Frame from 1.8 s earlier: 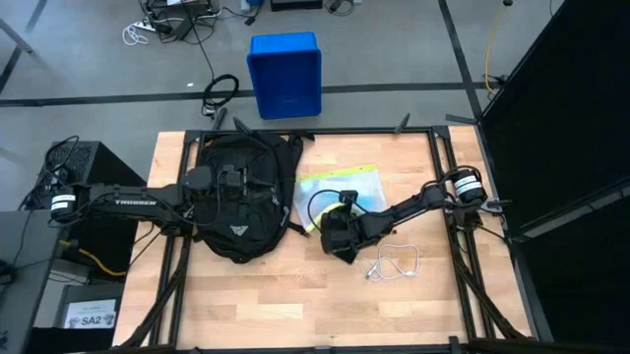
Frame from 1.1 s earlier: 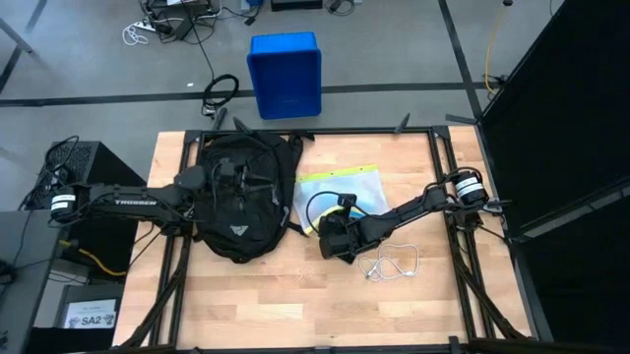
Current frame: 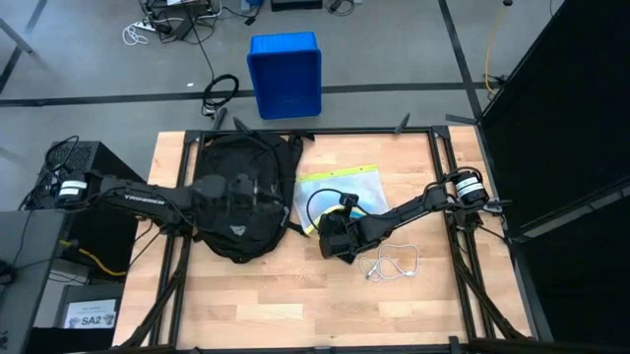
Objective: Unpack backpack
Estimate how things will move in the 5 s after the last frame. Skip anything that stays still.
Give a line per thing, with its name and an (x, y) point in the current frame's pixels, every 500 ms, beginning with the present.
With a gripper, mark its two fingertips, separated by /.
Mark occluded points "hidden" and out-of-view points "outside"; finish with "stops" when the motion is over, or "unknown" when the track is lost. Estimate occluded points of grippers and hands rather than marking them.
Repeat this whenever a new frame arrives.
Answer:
mesh pouch with yellow trim: (340, 199) (340, 199) (339, 199) (339, 199) (339, 200) (342, 199) (344, 211) (343, 211) (338, 209) (333, 206) (330, 203)
left gripper: (282, 200)/(282, 206) (300, 226)/(297, 233) (303, 218)/(305, 227) (305, 210)/(312, 222) (307, 210)/(316, 220) (317, 217)/(324, 224) (326, 238)/(329, 242) stops
right gripper: (326, 216)/(330, 214) (326, 216)/(330, 214) (326, 216)/(330, 214) (326, 216)/(330, 214) (326, 216)/(330, 214) (332, 220)/(336, 218) (332, 233)/(338, 230) (330, 233)/(341, 228) (328, 230)/(338, 224) stops

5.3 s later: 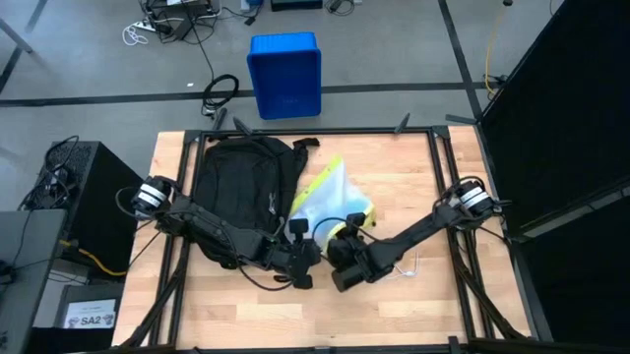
mesh pouch with yellow trim: (332, 205) (332, 206) (327, 207) (323, 207) (319, 208) (322, 209) (325, 211) (328, 211) (329, 212) (326, 214) (324, 218)
blue and white pill organizer: (339, 207) (340, 211) (334, 211) (328, 210) (325, 210) (328, 214) (333, 220) (347, 237) (368, 241) (392, 233) (397, 235)
black rectangular box: hidden hidden hidden hidden (354, 220) (356, 222) (358, 224) (361, 228) (363, 231) (362, 233) (357, 237)
left gripper: (321, 240)/(324, 243) (322, 241)/(325, 244) (320, 242)/(323, 245) (319, 244)/(322, 247) (318, 245)/(321, 248) (317, 245)/(320, 248) (316, 243)/(318, 246) (313, 235)/(316, 238) (308, 228)/(311, 231) (300, 226)/(303, 229) (297, 234)/(299, 237)
right gripper: (330, 231)/(342, 224) (330, 227)/(344, 221) (325, 225)/(339, 218) (321, 224)/(335, 214) (318, 223)/(332, 212) (322, 225)/(333, 217) (329, 230)/(337, 224) (343, 243)/(351, 238) (364, 246)/(372, 242) (382, 238)/(391, 234) (376, 240)/(390, 232)

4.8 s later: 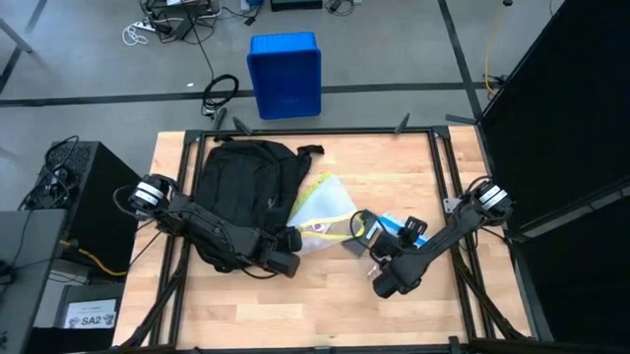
purple and white card box: (318, 225) (314, 233) (321, 241) (320, 239) (319, 236) (317, 236) (317, 236) (321, 237) stops
left gripper: (297, 228)/(300, 231) (296, 242)/(297, 246) (301, 257)/(301, 260) stops
right gripper: (379, 239)/(389, 233) (371, 242)/(391, 231) (344, 255)/(359, 242) (331, 245)/(343, 232) (319, 235)/(327, 222) (307, 232)/(313, 219) (305, 234)/(309, 220) (318, 242)/(321, 228) (323, 246)/(325, 231) (316, 243)/(316, 227) (314, 235)/(311, 221)

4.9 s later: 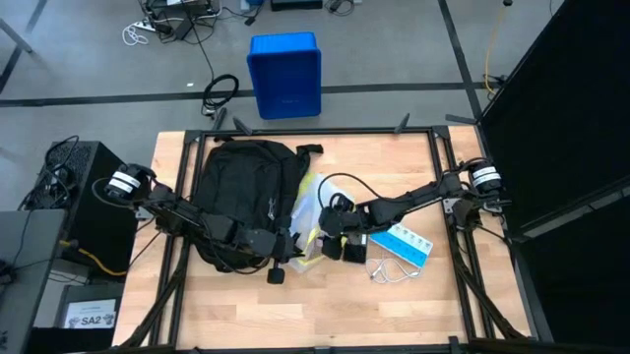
right gripper: (313, 236)/(311, 221) (316, 233)/(313, 218) (312, 229)/(308, 215) (315, 229)/(310, 216) (317, 229)/(311, 216) (303, 236)/(299, 221) (303, 237)/(296, 223) (312, 236)/(301, 225) (312, 237)/(299, 225) stops

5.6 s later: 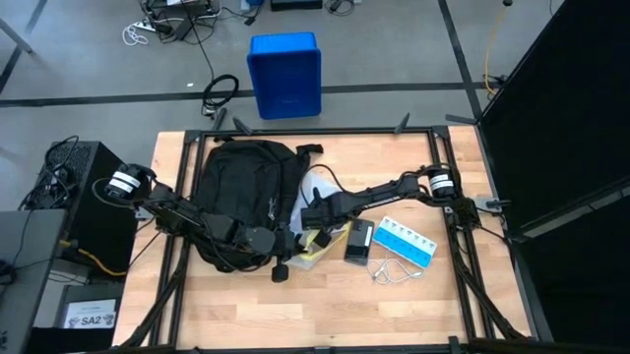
purple and white card box: (323, 229) (323, 229) hidden hidden (324, 226) (336, 233) (356, 244) (377, 255) (390, 263) stops
left gripper: (308, 250)/(308, 253) (308, 250)/(308, 253) (308, 250)/(308, 253) (308, 250)/(308, 253) (308, 250)/(308, 253) (307, 250)/(307, 253) (306, 250)/(306, 253) (305, 251)/(305, 254) (305, 251)/(305, 254) (303, 257)/(303, 260) (301, 265)/(301, 268)
right gripper: (312, 239)/(299, 229) (313, 238)/(299, 229) (316, 236)/(302, 227) (318, 232)/(304, 224) (319, 231)/(307, 224) (330, 238)/(321, 231) (349, 249)/(342, 241) (368, 260)/(364, 251) (383, 267)/(375, 254) (352, 260)/(348, 244) (317, 251)/(321, 237)

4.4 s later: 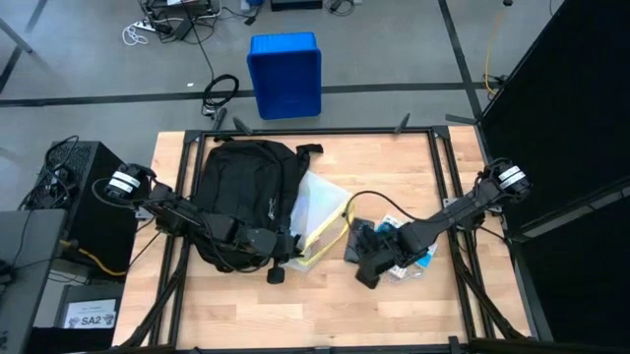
mesh pouch with yellow trim: (318, 221) (317, 229) (319, 229) (322, 228) (312, 234) (306, 235) stops
clear case with green contents: hidden hidden hidden hidden hidden hidden hidden (323, 225) (341, 237) (338, 245) hidden
left gripper: (304, 255)/(304, 258) (300, 265)/(300, 268) (302, 263)/(302, 265) (305, 261)/(305, 264) (301, 270)/(301, 273) stops
right gripper: (360, 262)/(355, 246) (318, 252)/(321, 237) (314, 250)/(323, 238) (309, 257)/(317, 243) (308, 234)/(317, 220) (299, 228)/(308, 215) (308, 229)/(316, 218) (321, 231)/(327, 222) (344, 246)/(352, 237) (346, 258)/(359, 240) (325, 238)/(339, 222)

